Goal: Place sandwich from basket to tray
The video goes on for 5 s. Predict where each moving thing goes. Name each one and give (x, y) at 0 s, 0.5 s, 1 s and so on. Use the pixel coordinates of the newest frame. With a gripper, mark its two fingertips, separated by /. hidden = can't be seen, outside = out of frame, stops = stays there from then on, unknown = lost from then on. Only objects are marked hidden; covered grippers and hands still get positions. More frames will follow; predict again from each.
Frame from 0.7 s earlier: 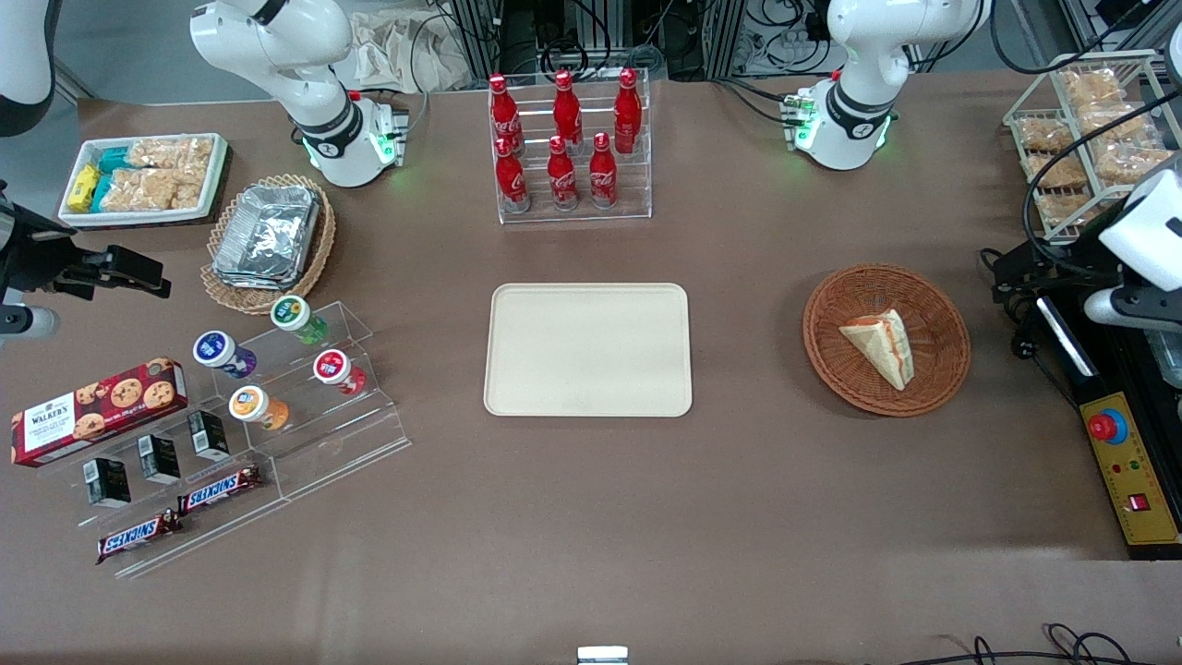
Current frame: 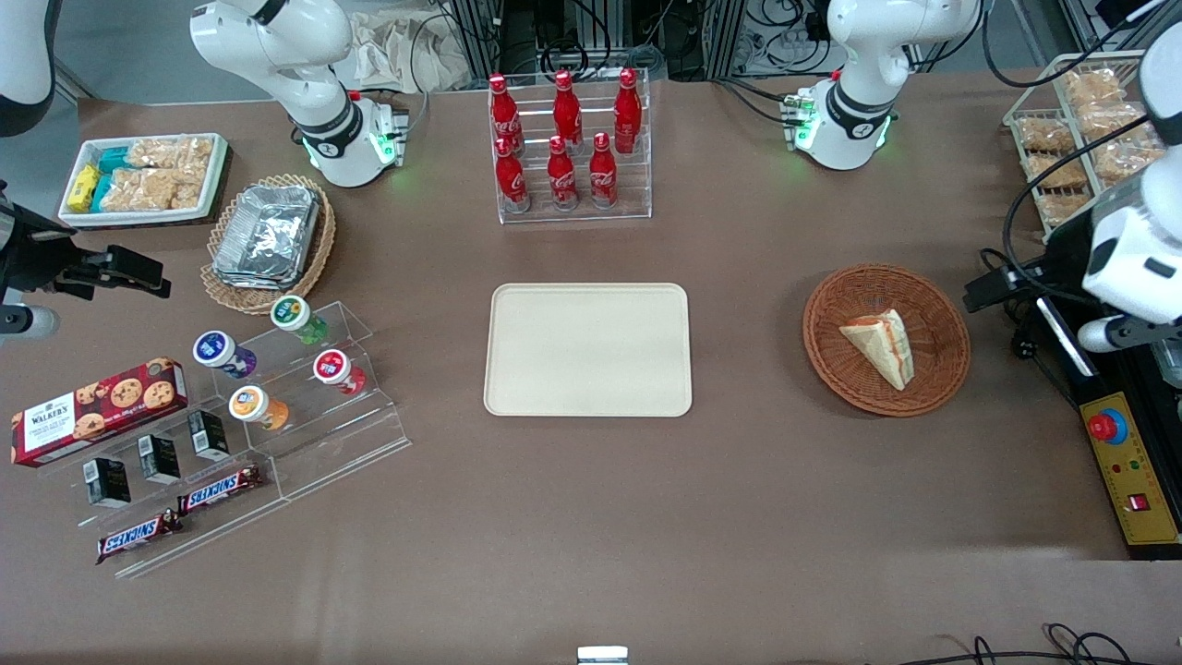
wrapped triangular sandwich: (883, 345) (883, 345) (883, 345) (883, 346) (883, 347) (885, 353) (864, 350) (814, 335) (765, 320) (677, 361) (666, 372)
right gripper: (968, 308)/(966, 290) (936, 321)/(930, 306) (905, 334)/(894, 321) (891, 342)/(881, 329) (877, 349)/(868, 336) (882, 353)/(872, 340) (865, 346)/(850, 335) (821, 328)/(798, 321) (778, 310)/(746, 307) (688, 365)/(664, 363) (677, 377)/(653, 375)

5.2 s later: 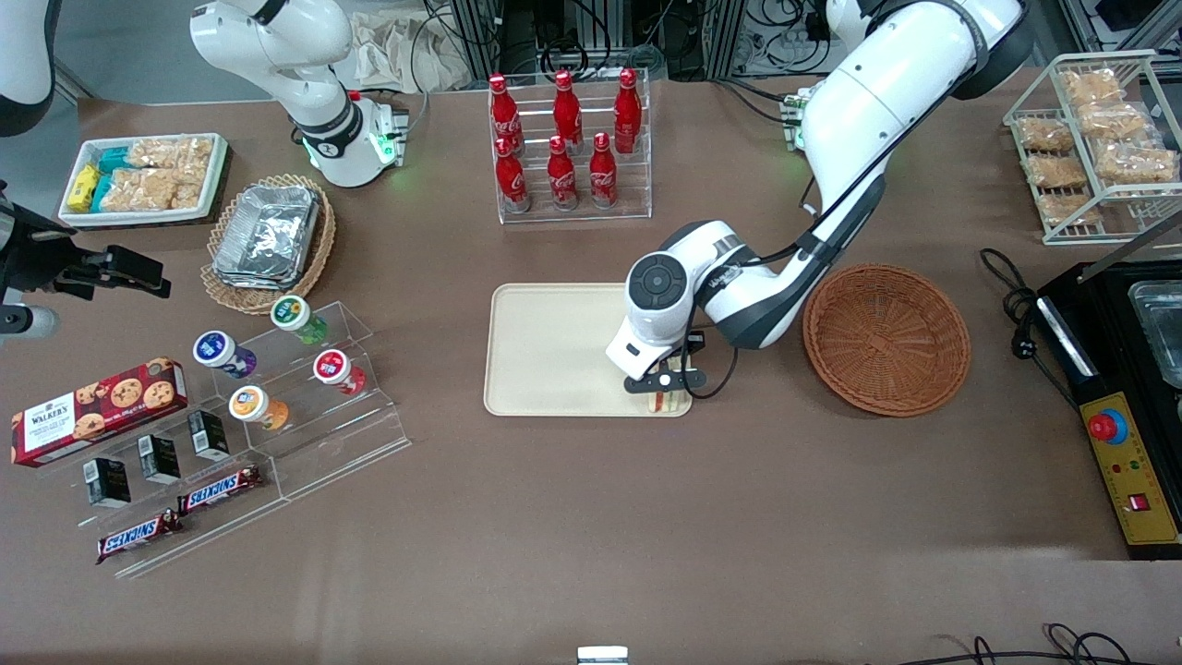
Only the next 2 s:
right gripper: (676, 379)/(652, 377) (679, 378)/(653, 376) (700, 368)/(669, 364) (755, 356)/(721, 348) (820, 332)/(789, 323)

